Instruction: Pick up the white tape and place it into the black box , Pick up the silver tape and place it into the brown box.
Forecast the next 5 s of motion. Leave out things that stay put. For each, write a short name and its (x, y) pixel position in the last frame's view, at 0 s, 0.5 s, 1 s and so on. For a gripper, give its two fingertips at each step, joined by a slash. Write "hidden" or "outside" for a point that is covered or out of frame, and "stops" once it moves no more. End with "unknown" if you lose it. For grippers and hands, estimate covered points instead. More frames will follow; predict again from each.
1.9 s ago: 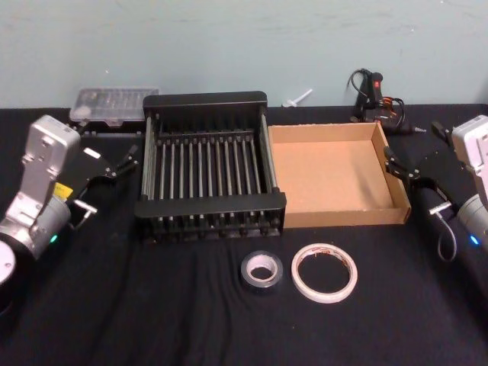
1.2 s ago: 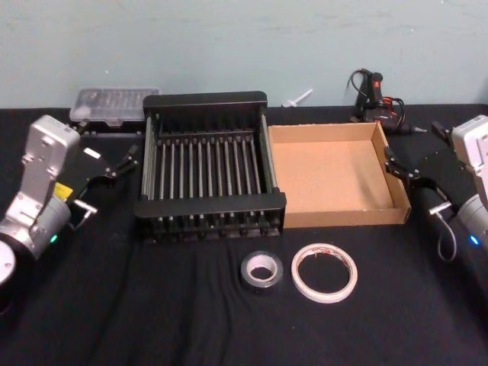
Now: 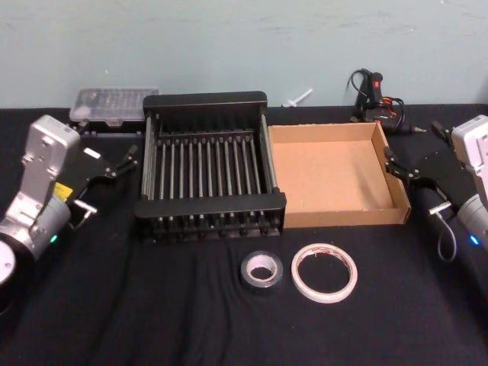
robot's right gripper: (387, 147)/(432, 125) (385, 148)/(430, 126) (385, 155)/(430, 133) (373, 175)/(418, 151) (351, 220)/(391, 194) (340, 252)/(378, 226) (336, 266)/(372, 241) (332, 268)/(368, 244) (327, 269)/(362, 244) (325, 269)/(360, 244) (327, 267)/(357, 246)

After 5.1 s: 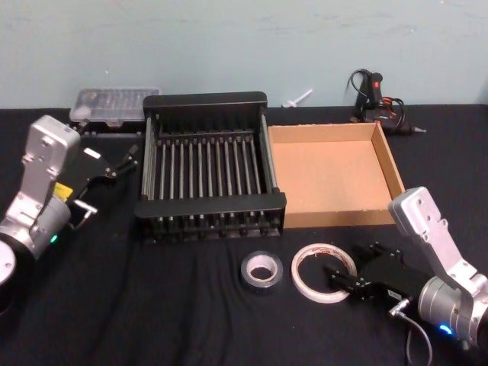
white tape roll: (323, 273) (325, 276) (327, 280) (332, 265) (352, 225) (336, 189) (320, 153) (294, 121) (245, 122) (226, 137) (228, 152)
robot's right gripper: (329, 266)/(356, 247) (338, 261)/(348, 253) (343, 259)/(347, 256) (348, 244)/(352, 241) (370, 204)/(374, 201) (388, 158)/(393, 156) (363, 120)/(368, 117) (313, 98)/(317, 95) (260, 99)/(264, 96) (244, 119)/(248, 116) (242, 119)/(249, 114)

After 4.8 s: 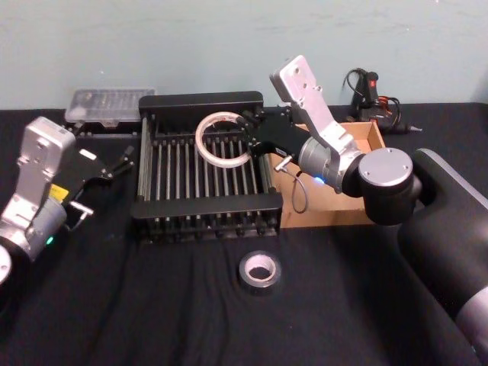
white tape roll: (224, 140) (233, 170) stops
robot's right gripper: (244, 119)/(248, 116) (236, 122)/(252, 109) (229, 128)/(260, 104) (234, 128)/(268, 102) (273, 130)/(309, 106) (308, 171)/(345, 148) (297, 224)/(333, 198) (271, 256)/(306, 227) (259, 259)/(293, 230) (258, 262)/(292, 234) (257, 264)/(291, 236)

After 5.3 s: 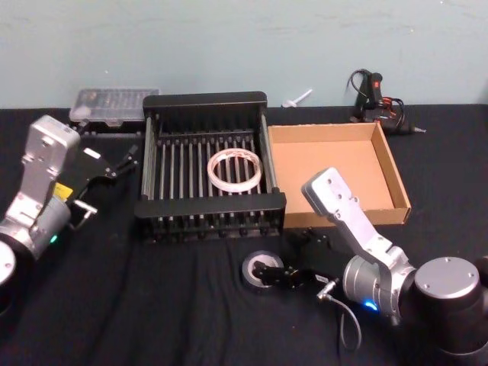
silver tape roll: (262, 272) (263, 268) (265, 266) (271, 264) (298, 257) (337, 241) (359, 199) (353, 180) (341, 166) (328, 153) (325, 165)
robot's right gripper: (257, 264)/(291, 236) (263, 258)/(284, 241) (272, 252)/(278, 247) (274, 246)/(280, 241) (304, 245)/(310, 240) (352, 226)/(358, 222) (371, 187)/(379, 183) (365, 143)/(372, 140) (345, 130)/(351, 128) (334, 139)/(341, 136) (330, 139)/(344, 133)

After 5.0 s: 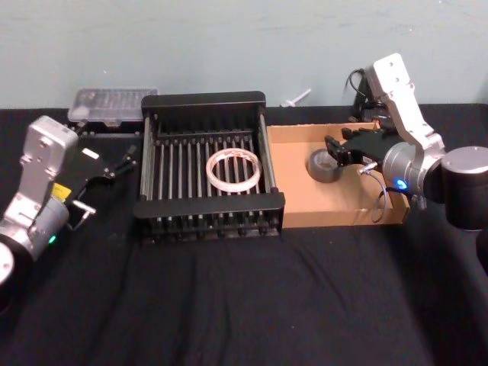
robot's right gripper: (330, 139)/(344, 133) (322, 143)/(352, 130) (319, 144)/(356, 129) (319, 139)/(357, 123) (333, 131)/(375, 113) (340, 136)/(384, 115) (341, 141)/(385, 121) stops

